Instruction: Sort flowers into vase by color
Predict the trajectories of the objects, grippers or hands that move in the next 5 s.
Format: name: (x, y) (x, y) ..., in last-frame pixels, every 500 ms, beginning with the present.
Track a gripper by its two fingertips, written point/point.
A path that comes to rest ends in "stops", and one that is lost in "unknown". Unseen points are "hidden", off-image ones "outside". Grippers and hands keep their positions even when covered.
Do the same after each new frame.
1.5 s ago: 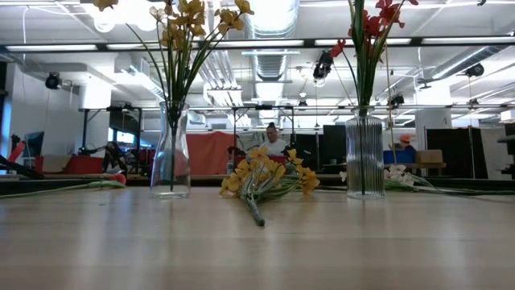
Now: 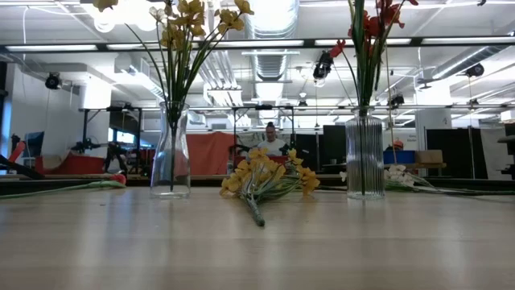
red tulip: (377, 6) (371, 11) (366, 16) (360, 20) (358, 24) (357, 28) (355, 33) (353, 39) (354, 50) (354, 58) (351, 64)
robot's right gripper: outside (359, 0)/(359, 0) (360, 14)/(360, 14) (358, 16)/(361, 18) (353, 10)/(365, 18) (356, 12)/(360, 14) (358, 14)/(358, 14) (356, 24)/(356, 24) (358, 41)/(358, 41) (360, 55)/(360, 55) (358, 67)/(358, 67)

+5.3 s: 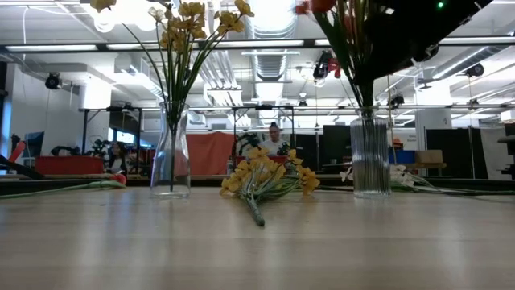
red flower bunch: (365, 77) (365, 77) (364, 77) (363, 77) (362, 76) (362, 75) (363, 74) (368, 73) (376, 72) stops
robot's left gripper: outside outside outside outside outside outside outside outside (108, 20)/(112, 11) (108, 20)/(112, 12) (109, 23)/(114, 17)
robot's right gripper: (354, 82)/(354, 82) (353, 81)/(353, 81) (350, 68)/(358, 69) (353, 51)/(364, 57) (354, 41)/(366, 53) (350, 19)/(362, 35) (357, 3)/(367, 23) outside/(386, 7) outside outside outside

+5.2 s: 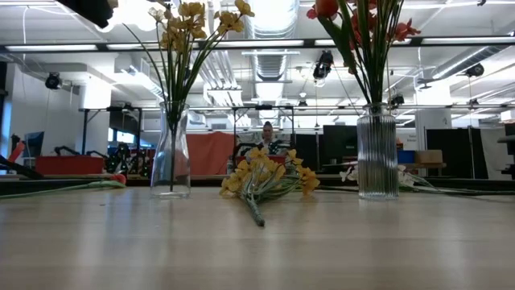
robot's left gripper: (108, 25)/(112, 19) (109, 19)/(114, 14) outside stops
robot's right gripper: outside outside outside (365, 66)/(381, 65) (382, 95)/(400, 94) (391, 124)/(412, 126) (397, 157)/(424, 160) (394, 168)/(422, 172) (395, 172)/(423, 173) (408, 182)/(437, 181) (410, 191)/(437, 189)

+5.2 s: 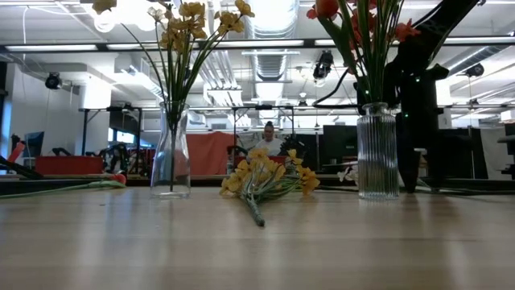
white flower bunch: (406, 181) (402, 180) (384, 125) hidden hidden hidden hidden hidden hidden hidden hidden
robot's right gripper: (412, 192)/(434, 191) (416, 191)/(419, 191) (396, 159)/(396, 159) (349, 20)/(349, 20) outside outside outside outside outside outside outside

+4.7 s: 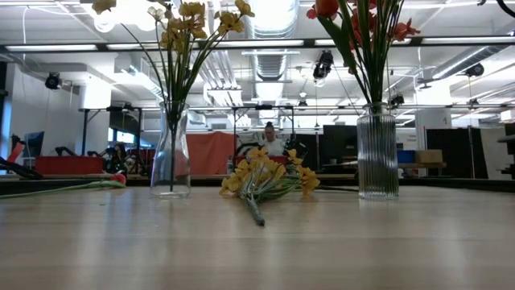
white flower bunch: hidden hidden hidden (146, 0) (151, 2) (156, 7) (159, 16) (163, 26) (166, 36) (167, 55) (168, 65)
robot's left gripper: outside outside outside outside outside outside (172, 12)/(172, 12) (179, 23)/(179, 23) (178, 29)/(179, 25) (167, 45)/(171, 30) (140, 60)/(144, 42)

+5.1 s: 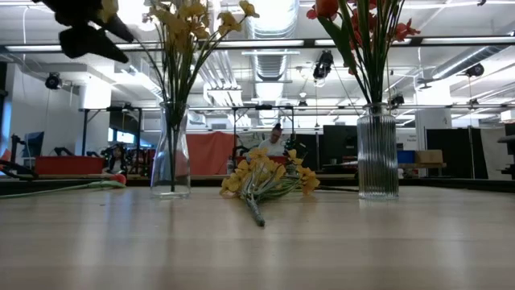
white flower bunch: (168, 67) (164, 74) (164, 74) (164, 74) (164, 75) (163, 76) (163, 77) (163, 77) (163, 77) (168, 77) (172, 77)
robot's left gripper: (130, 60)/(134, 43) (97, 60)/(103, 45) (81, 32)/(84, 11) (31, 82)/(42, 72) (6, 113)/(18, 109) outside (8, 81)/(14, 75) (44, 106)/(53, 103) (65, 134)/(77, 136) (57, 152)/(70, 159) (60, 171)/(72, 178)

